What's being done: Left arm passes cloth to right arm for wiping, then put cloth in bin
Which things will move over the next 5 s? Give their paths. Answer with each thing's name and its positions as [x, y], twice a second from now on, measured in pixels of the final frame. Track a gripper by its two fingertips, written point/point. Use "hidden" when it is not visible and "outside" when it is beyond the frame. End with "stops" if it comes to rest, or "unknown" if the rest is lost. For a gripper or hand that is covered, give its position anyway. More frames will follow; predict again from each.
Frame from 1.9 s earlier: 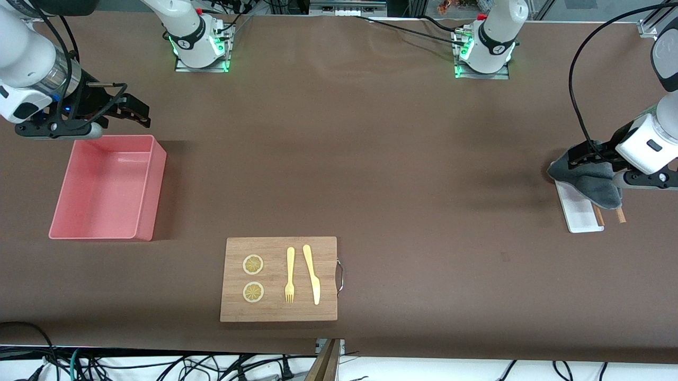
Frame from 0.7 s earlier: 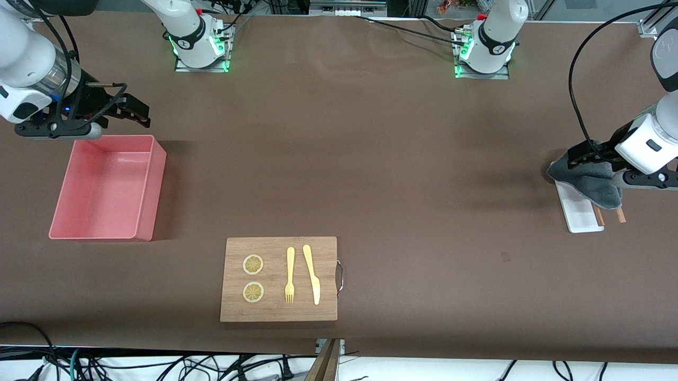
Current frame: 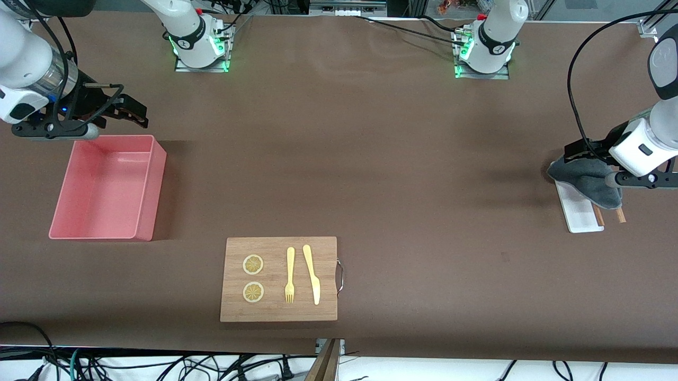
dark grey cloth: [586, 173] [586, 173] [586, 173] [586, 172] [585, 171] [587, 171] [589, 170] [531, 182] [395, 170] [360, 164] [371, 179]
robot's left gripper: [566, 159]/[606, 160] [592, 160]/[631, 168] [595, 160]/[624, 184] [610, 176]/[626, 205] [606, 188]/[619, 217] [605, 199]/[609, 209] [609, 204]/[609, 205] [545, 171]/[545, 172] [407, 133]/[407, 134] [370, 122]/[370, 123] [384, 141]/[384, 142]
robot's right gripper: [106, 125]/[145, 125] [106, 125]/[145, 125] [106, 125]/[145, 125] [105, 125]/[144, 125] [105, 125]/[144, 125] [105, 125]/[144, 125] [105, 125]/[144, 125] [105, 125]/[144, 125] [165, 137]/[201, 132] [201, 116]/[227, 88] [233, 119]/[242, 80]

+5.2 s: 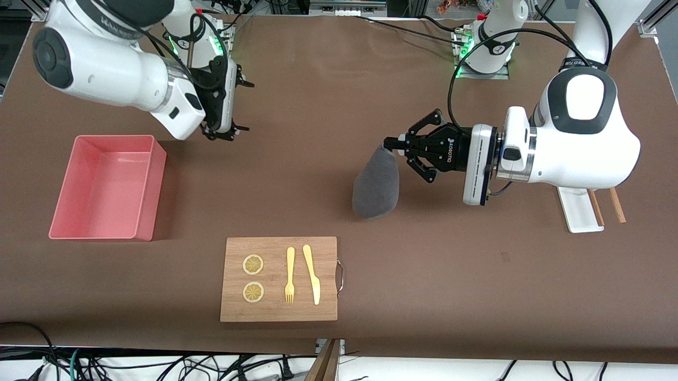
dark grey cloth: [376, 185] [370, 174] [371, 179] [371, 175] [377, 173] [378, 173] [377, 173] [367, 192] [312, 195] [257, 197] [244, 195]
robot's left gripper: [384, 142]/[384, 142] [381, 140]/[381, 141] [380, 139]/[379, 140] [379, 137]/[379, 138] [379, 137]/[379, 138] [382, 139]/[382, 139] [383, 139]/[383, 140] [388, 129]/[386, 150] [397, 116]/[393, 162] [398, 117]/[394, 163] [408, 133]/[410, 175]
robot's right gripper: [246, 128]/[251, 88] [288, 162]/[285, 125] [332, 172]/[331, 138] [350, 181]/[350, 147] [366, 189]/[367, 155] [371, 182]/[372, 167] [367, 179]/[367, 178] [358, 173]/[358, 172] [315, 173]/[315, 172] [253, 177]/[253, 177] [199, 174]/[199, 173]

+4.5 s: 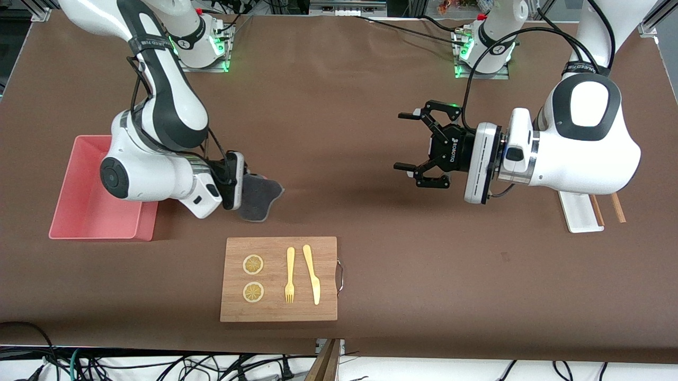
dark grey cloth: [257, 197] [244, 195] [231, 192] [228, 190] [274, 192] [300, 198] [266, 204] [222, 206] [178, 199] [146, 188] [130, 188]
robot's left gripper: [398, 117]/[394, 163] [408, 133]/[410, 174] [406, 163]/[428, 192] [412, 178]/[440, 199] [419, 183]/[448, 204] [451, 195]/[484, 215] [511, 200]/[550, 214] [529, 152]/[573, 155] [525, 149]/[566, 152] [525, 159]/[563, 160] [524, 159]/[562, 160]
robot's right gripper: [254, 177]/[254, 177] [200, 174]/[200, 173] [193, 176]/[193, 175] [236, 179]/[236, 179] [281, 176]/[281, 176] [293, 175]/[293, 174] [244, 187]/[244, 187] [196, 196]/[196, 195] [158, 183]/[158, 183] [96, 157]/[97, 157] [78, 155]/[78, 154]

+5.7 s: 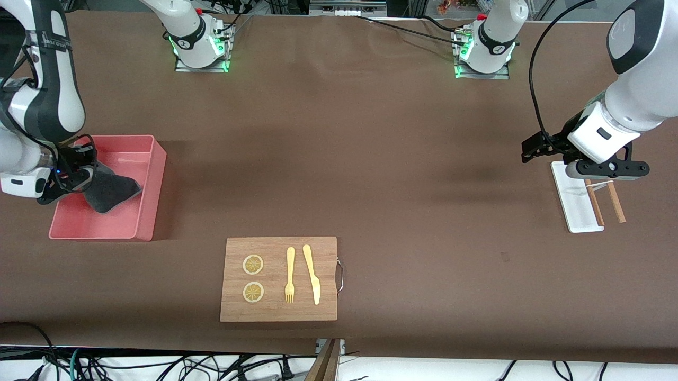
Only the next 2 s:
dark grey cloth: [108, 188] [115, 189] [122, 189] stops
robot's right gripper: [93, 164]/[93, 164] [107, 166]/[111, 166] [93, 169]/[119, 170] [72, 144]/[109, 142] [72, 104]/[115, 100]

